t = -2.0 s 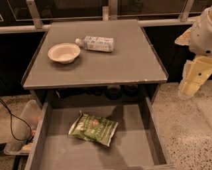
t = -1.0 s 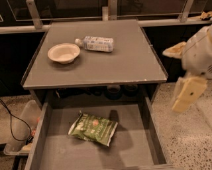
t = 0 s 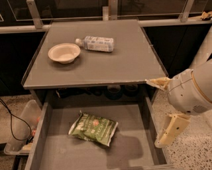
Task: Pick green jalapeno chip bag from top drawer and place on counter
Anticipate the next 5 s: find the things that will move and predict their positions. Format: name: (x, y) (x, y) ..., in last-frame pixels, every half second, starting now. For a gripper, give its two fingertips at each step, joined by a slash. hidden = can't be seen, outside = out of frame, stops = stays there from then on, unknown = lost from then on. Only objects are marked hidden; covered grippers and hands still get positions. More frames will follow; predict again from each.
green jalapeno chip bag: (93, 129) (93, 129) (93, 129) (93, 129) (93, 129) (93, 129) (93, 129) (91, 127) (88, 125) stops
robot gripper: (146, 81)/(157, 145) (135, 90)/(142, 149) (122, 100)/(125, 151) (117, 106)/(115, 151) (116, 107)/(114, 151) (109, 109)/(103, 150) (102, 111)/(94, 148) (99, 113)/(92, 145) (96, 115)/(89, 141) (94, 117)/(88, 137) (95, 118)/(89, 135)

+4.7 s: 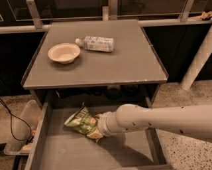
green jalapeno chip bag: (86, 123) (88, 124) (93, 121) (102, 115) (114, 103) (129, 84) (135, 74) (134, 69) (133, 53) (129, 48) (126, 51)
robot gripper: (93, 118)/(87, 135) (96, 118)/(90, 134) (101, 116)/(96, 131) (110, 109)/(105, 126) (122, 95)/(119, 112) (137, 74)/(135, 90) (144, 64)/(141, 79) (144, 59)/(140, 74) (143, 45)/(138, 59) (138, 40)/(133, 53) (134, 43)/(129, 55)

